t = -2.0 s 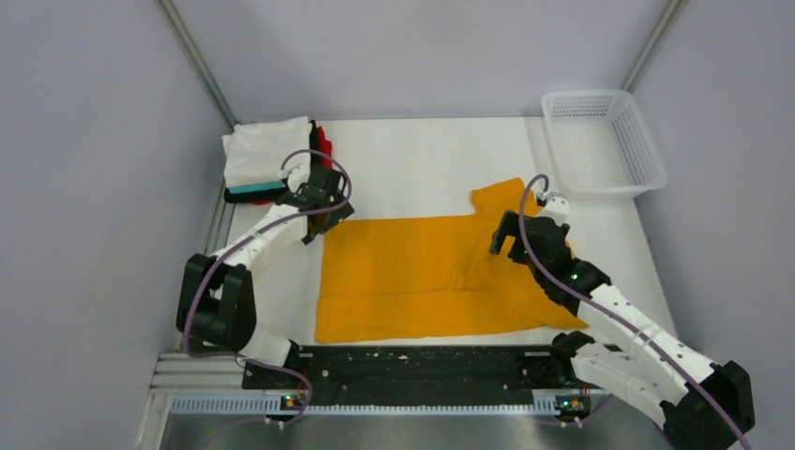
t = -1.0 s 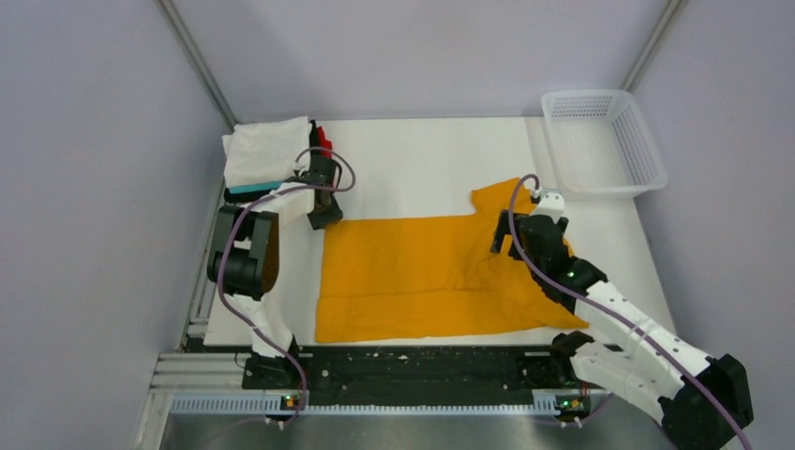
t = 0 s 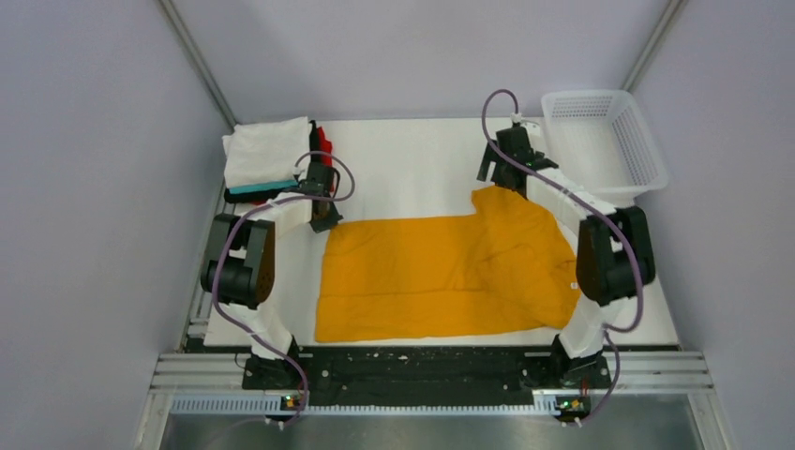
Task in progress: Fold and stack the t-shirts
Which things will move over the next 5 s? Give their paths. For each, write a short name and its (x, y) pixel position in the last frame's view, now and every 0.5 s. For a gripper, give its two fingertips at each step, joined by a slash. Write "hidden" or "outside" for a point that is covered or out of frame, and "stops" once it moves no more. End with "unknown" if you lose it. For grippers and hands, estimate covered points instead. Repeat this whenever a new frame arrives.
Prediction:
orange t-shirt: (450, 270) (450, 270) (450, 270) (448, 262) (446, 254) (445, 261) (445, 271) (443, 279) stops
robot's left gripper: (331, 226)/(331, 226) (328, 226)/(328, 226) (327, 228)/(327, 228) (324, 229)/(324, 229) (325, 207)/(325, 207) (324, 222)/(324, 222) (320, 241)/(320, 241) (319, 248)/(319, 248) (309, 274)/(317, 268) (310, 264)/(337, 243) (336, 272)/(366, 256)
robot's right gripper: (487, 175)/(518, 183) (484, 175)/(506, 178) (492, 182)/(510, 187) (501, 187)/(501, 187) (497, 161)/(498, 161) (496, 189)/(497, 189) (507, 217)/(508, 217) (511, 242)/(512, 242) (522, 268)/(527, 269) (509, 257)/(541, 268) (479, 239)/(513, 248)

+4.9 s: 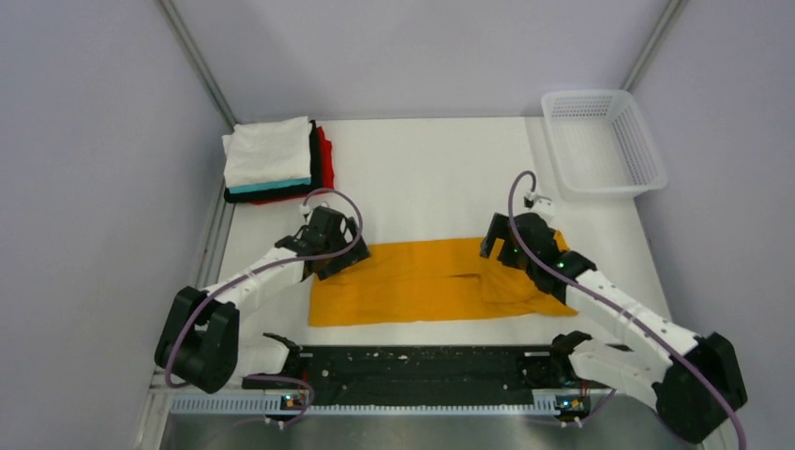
orange t-shirt: (442, 281) (443, 279) (431, 261) (432, 235) (431, 225) (429, 224) (429, 224) (429, 224) (429, 224) (426, 233) (423, 224)
robot's left gripper: (339, 269)/(369, 254) (325, 273)/(355, 257) (337, 288)/(368, 273) (373, 302)/(400, 284) (429, 305)/(457, 290) (424, 310)/(457, 303) (383, 297)/(418, 299) (381, 319)/(406, 321) (394, 315)/(407, 314) (395, 325)/(395, 325) (392, 319)/(392, 319)
robot's right gripper: (483, 243)/(518, 252) (497, 249)/(529, 263) (469, 197)/(498, 209) (434, 146)/(459, 154) (395, 142)/(418, 146) (383, 144)/(410, 144) (451, 176)/(486, 176) (452, 298)/(476, 296) (458, 323)/(475, 323) (464, 334)/(465, 334) (463, 328)/(463, 328)

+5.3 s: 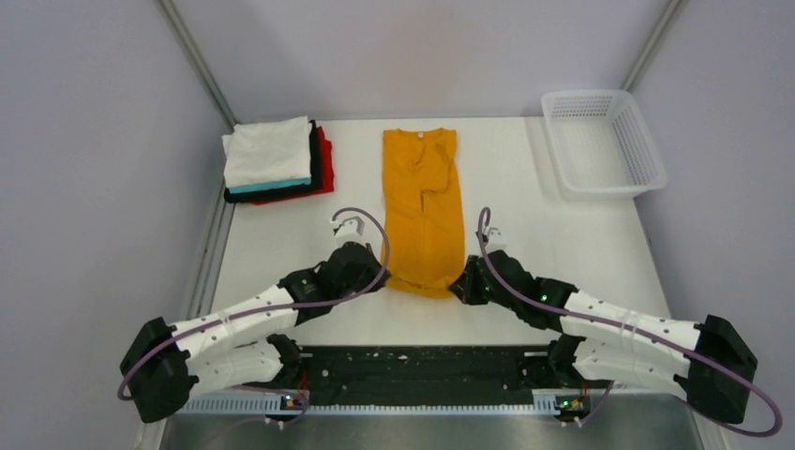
orange t-shirt: (421, 213) (421, 202) (421, 196) (421, 195) (421, 195) (421, 195) (421, 195) (421, 195) (422, 196) (424, 214) (431, 242)
robot's left gripper: (388, 274)/(388, 274) (385, 235)/(385, 235) (386, 212)/(386, 212) (381, 212)/(390, 208) (356, 225)/(386, 214) (365, 265)/(387, 255) (383, 257)/(392, 253) (382, 258)/(392, 254) (388, 261)/(392, 260) (388, 276)/(388, 276) (382, 325)/(382, 325)
robot's right gripper: (451, 286)/(452, 286) (452, 234)/(453, 235) (453, 211)/(454, 211) (447, 203)/(458, 204) (452, 211)/(482, 215) (456, 254)/(475, 258) (453, 252)/(461, 255) (456, 256)/(457, 256) (456, 256)/(456, 257) (459, 269)/(460, 269) (460, 330)/(461, 330)

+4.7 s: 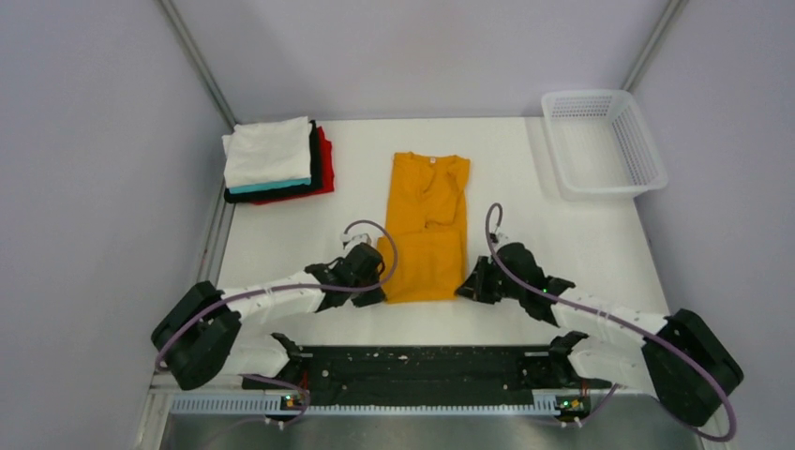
orange t-shirt: (426, 229) (435, 253) (438, 232) (440, 221) (441, 215) (439, 211) stops
robot's left gripper: (384, 298)/(384, 298) (385, 321)/(385, 321) (397, 257)/(397, 257) (400, 206)/(400, 206) (401, 180)/(401, 180) (401, 177)/(401, 177) (385, 165)/(409, 158) (407, 161)/(434, 156) (407, 169)/(434, 164) (384, 171)/(414, 165) (378, 203)/(408, 195)
robot's right gripper: (456, 292)/(457, 292) (463, 327)/(464, 327) (477, 271)/(478, 272) (484, 219)/(485, 219) (482, 193)/(483, 193) (477, 187)/(477, 187) (476, 166)/(494, 176) (457, 164)/(474, 172) (450, 169)/(466, 180) (471, 163)/(496, 174) (496, 216)/(523, 225)

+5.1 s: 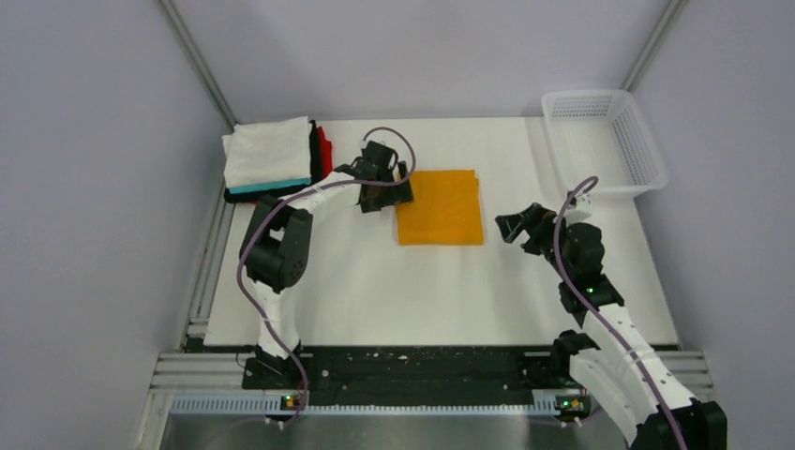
orange t-shirt: (439, 208) (441, 207) (437, 204) (379, 184) (325, 148) (306, 123) (296, 110) (291, 127) (284, 139) (277, 142) (275, 147)
robot's left gripper: (381, 208)/(411, 200) (406, 204)/(426, 200) (416, 198)/(417, 198) (349, 167)/(350, 167) (309, 130)/(309, 130) (291, 103)/(292, 104) (281, 96)/(282, 96) (273, 114)/(274, 114) (261, 132)/(262, 132) (250, 134)/(251, 134) (229, 133)/(255, 130)
robot's right gripper: (498, 217)/(525, 225) (502, 224)/(530, 232) (505, 226)/(534, 233) (511, 225)/(541, 234) (514, 226)/(545, 236) (515, 227)/(546, 238) (515, 228)/(546, 239) (514, 230)/(546, 241) stops

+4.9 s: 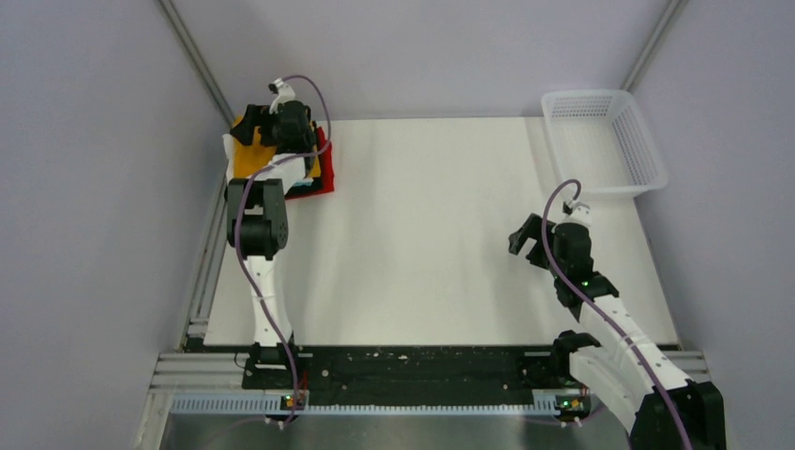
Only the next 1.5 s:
robot's left gripper: (231, 133)/(256, 131) (243, 142)/(274, 131) (292, 131)/(328, 115) (310, 247)/(343, 237)

